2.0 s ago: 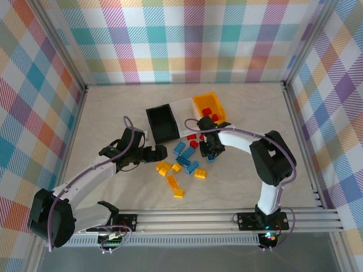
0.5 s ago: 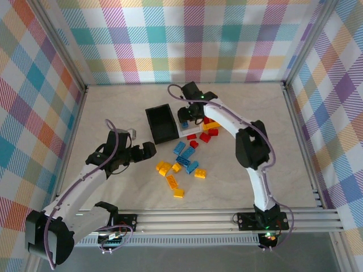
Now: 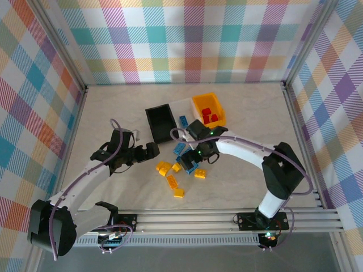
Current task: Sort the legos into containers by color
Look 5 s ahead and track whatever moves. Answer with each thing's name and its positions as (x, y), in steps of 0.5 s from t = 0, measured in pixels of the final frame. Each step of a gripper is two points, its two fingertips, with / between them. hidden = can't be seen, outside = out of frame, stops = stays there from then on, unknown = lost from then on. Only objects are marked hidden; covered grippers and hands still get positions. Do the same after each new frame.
blue lego brick: (192, 167) (192, 167) (191, 167) (192, 162) hidden hidden hidden (188, 117) stops
robot's right gripper: (186, 165)/(202, 155) (187, 172)/(201, 161) (186, 171)/(197, 163) (189, 164)/(199, 157) (181, 122)/(192, 117) (180, 117)/(192, 112) (181, 117)/(195, 111) (188, 154)/(202, 149) (180, 163)/(194, 159) (177, 161)/(190, 157) (175, 162)/(188, 157)

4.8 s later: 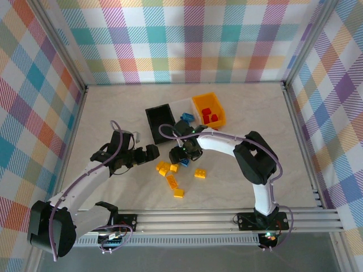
blue lego brick: (183, 161) (187, 161) hidden (189, 162) (191, 162) hidden hidden (185, 121) (183, 122) hidden hidden
robot's right gripper: (174, 161)/(187, 157) (190, 165)/(200, 162) (188, 166)/(204, 161) (183, 162)/(200, 158) (184, 162)/(194, 159) (190, 165)/(196, 163) (188, 153)/(194, 151) (181, 118)/(187, 117) (181, 120)/(192, 118) (186, 153)/(198, 150) (182, 151)/(193, 149)

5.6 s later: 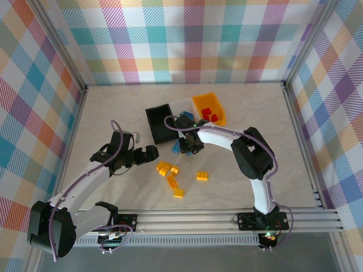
blue lego brick: (188, 148) (196, 149) (191, 126) (190, 120) stops
small yellow lego brick: (160, 165) (160, 165) (160, 165) (160, 165) (160, 165) (156, 165) (154, 160) (156, 148) (159, 135) (161, 126) (161, 127)
robot's left gripper: (140, 159)/(156, 153) (141, 159)/(157, 154) (146, 162)/(163, 158) (147, 163)/(163, 160) (152, 167)/(163, 165) (154, 165)/(158, 164) (153, 160)/(156, 159) (155, 122)/(158, 122) (160, 122)/(162, 122) (159, 123)/(164, 123) (156, 114)/(163, 114)
robot's right gripper: (185, 150)/(192, 148) (193, 150)/(200, 149) (185, 117)/(192, 116) (179, 112)/(190, 111) (189, 123)/(203, 121) (200, 157)/(213, 155) (196, 175)/(213, 172) (194, 180)/(210, 177) (195, 178)/(205, 176) (196, 173)/(206, 171) (191, 154)/(201, 153)

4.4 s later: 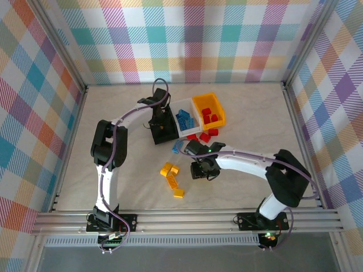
robot's left gripper: (159, 122)/(164, 122) (158, 119)/(164, 119) (127, 127)/(135, 125) (132, 164)/(142, 161) (153, 166)/(164, 164) (170, 161)/(179, 162) (172, 163)/(180, 165) (174, 167)/(182, 170) (173, 167)/(184, 171) (172, 169)/(180, 172) (173, 170)/(178, 172)
robot's right gripper: (196, 175)/(206, 173) (194, 162)/(204, 161) (166, 124)/(175, 122) (156, 120)/(167, 117) (172, 123)/(184, 120) (199, 151)/(212, 149) (202, 151)/(214, 149) (202, 152)/(215, 151) (202, 153)/(215, 152) (204, 154)/(216, 153) (204, 155)/(217, 154)

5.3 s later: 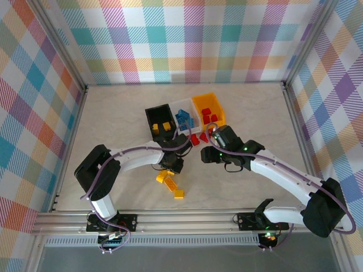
small yellow lego brick: (171, 171) hidden (162, 125) (163, 131) stops
robot's left gripper: (171, 166)/(176, 168) (166, 123)/(172, 124) (160, 119)/(166, 120) (159, 120)/(166, 121) (150, 110)/(160, 109) (140, 131)/(151, 130) (137, 134)/(148, 133) (137, 134)/(148, 134) (134, 149)/(145, 147) (134, 167)/(145, 164) (146, 172)/(157, 171)
robot's right gripper: (204, 155)/(217, 154) (204, 162)/(216, 161) (198, 169)/(210, 166) (184, 192)/(195, 183) (172, 200)/(184, 187) (174, 198)/(189, 188) (173, 198)/(185, 193) (184, 191)/(193, 187) (183, 149)/(192, 146) (158, 124)/(167, 120) (159, 117)/(170, 114)

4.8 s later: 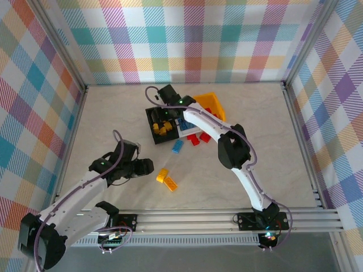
yellow lego brick: (162, 175) (162, 176) (161, 175) hidden hidden hidden hidden (164, 124) stops
long yellow lego brick: (170, 184) (173, 185) (174, 186) (174, 186) (176, 187) (181, 187) (183, 156) (179, 122) (161, 112) (158, 119) (156, 121)
robot's left gripper: (140, 169)/(151, 167) (152, 176)/(163, 176) (155, 176)/(164, 176) (153, 171)/(158, 171) (135, 155)/(140, 154) (146, 130)/(151, 129) (162, 117)/(167, 117) (157, 118)/(168, 117) (125, 124)/(138, 120) (141, 155)/(153, 154) (160, 154)/(173, 156)
robot's right gripper: (157, 117)/(167, 114) (175, 127)/(186, 124) (186, 171)/(198, 167) (176, 195)/(187, 184) (171, 192)/(179, 183) (178, 187)/(183, 182) (189, 165)/(195, 161) (177, 127)/(183, 125) (154, 112)/(160, 111) (151, 119)/(160, 117) (171, 105)/(182, 103)

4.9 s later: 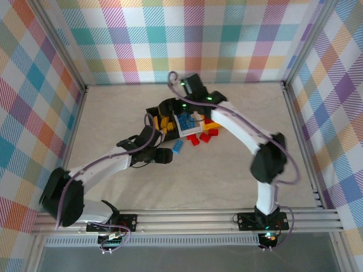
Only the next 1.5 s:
blue lego brick: (178, 147) (180, 137) (183, 127) (185, 117)
robot's left gripper: (157, 155)/(170, 156) (170, 148)/(182, 150) (176, 146)/(181, 147) (181, 122)/(186, 123)
robot's right gripper: (161, 110)/(171, 107) (203, 137)/(216, 135) (214, 146)/(227, 146) (209, 148)/(221, 149)

